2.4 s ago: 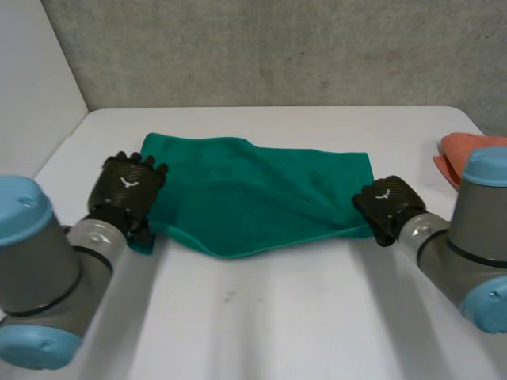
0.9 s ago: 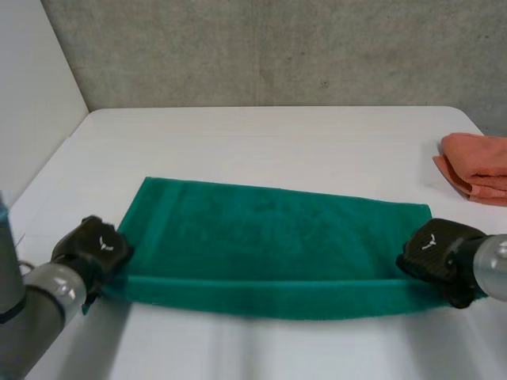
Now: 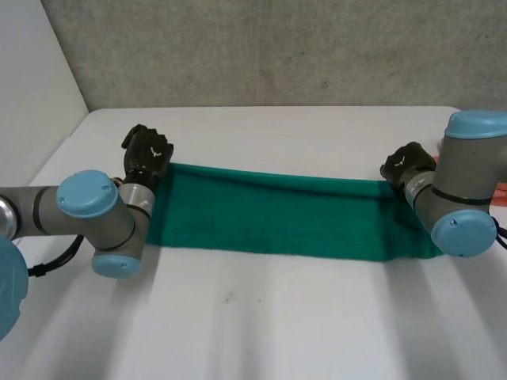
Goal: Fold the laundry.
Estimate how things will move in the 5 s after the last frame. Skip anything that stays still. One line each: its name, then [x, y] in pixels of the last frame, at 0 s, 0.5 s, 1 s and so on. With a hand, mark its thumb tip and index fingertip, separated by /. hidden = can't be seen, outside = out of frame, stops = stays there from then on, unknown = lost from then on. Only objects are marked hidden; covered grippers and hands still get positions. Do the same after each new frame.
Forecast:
green towel: [287, 215] [290, 218] [294, 221] [298, 223] [294, 226] [289, 229] [285, 232] [279, 234] [273, 236] stops
left robot hand: [161, 170]/[170, 148] [162, 183]/[176, 147] [163, 196]/[181, 146] [165, 209]/[187, 146] [186, 216]/[210, 151] [208, 224]/[233, 157] [230, 231]/[256, 162] [200, 223]/[221, 150] [170, 215]/[185, 139] [245, 219]/[270, 144] [215, 247]/[244, 179]
right robot hand: [396, 188]/[383, 171] [417, 211]/[402, 187] [438, 233]/[421, 203] [459, 255]/[440, 218] [421, 261]/[400, 216] [382, 268]/[359, 213] [344, 274]/[318, 211] [290, 262]/[265, 218] [236, 249]/[212, 226] [311, 234]/[288, 166] [334, 247]/[312, 182]

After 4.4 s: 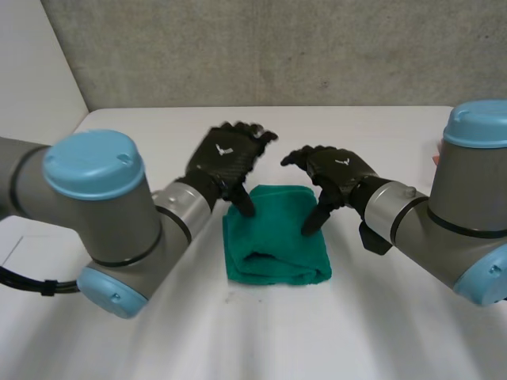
green towel: [275, 237] [275, 237] [275, 237] [275, 237] [275, 237] [274, 234] [276, 232] [279, 234] [280, 234] [279, 233] [288, 222]
left robot hand: [250, 213]/[276, 137] [221, 241]/[249, 172] [228, 207]/[264, 121] [222, 215]/[259, 131] [222, 216]/[259, 133] [222, 218]/[258, 134] [221, 217]/[257, 134] [221, 220]/[257, 138] stops
right robot hand: [306, 232]/[283, 163] [330, 244]/[307, 179] [307, 268]/[285, 195] [281, 279]/[264, 225] [287, 284]/[266, 219] [287, 276]/[267, 218] [293, 256]/[277, 211] [306, 272]/[285, 219] [310, 279]/[287, 218] [308, 280]/[285, 218] [314, 254]/[294, 198]

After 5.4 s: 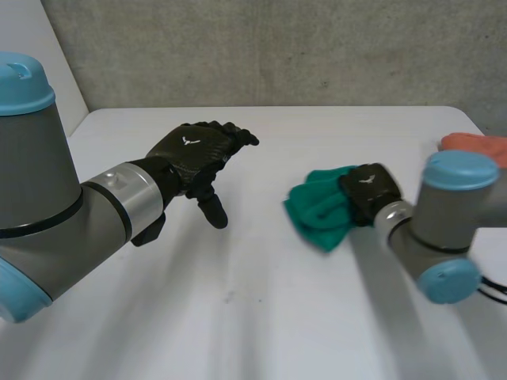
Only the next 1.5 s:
green towel: [333, 205] [429, 154] [487, 134] [494, 157]
left robot hand: [222, 225]/[257, 142] [224, 227]/[260, 145] [228, 234]/[263, 153] [229, 234]/[264, 152]
right robot hand: [358, 221]/[341, 181] [447, 150]/[434, 117] [505, 131]/[503, 97] outside

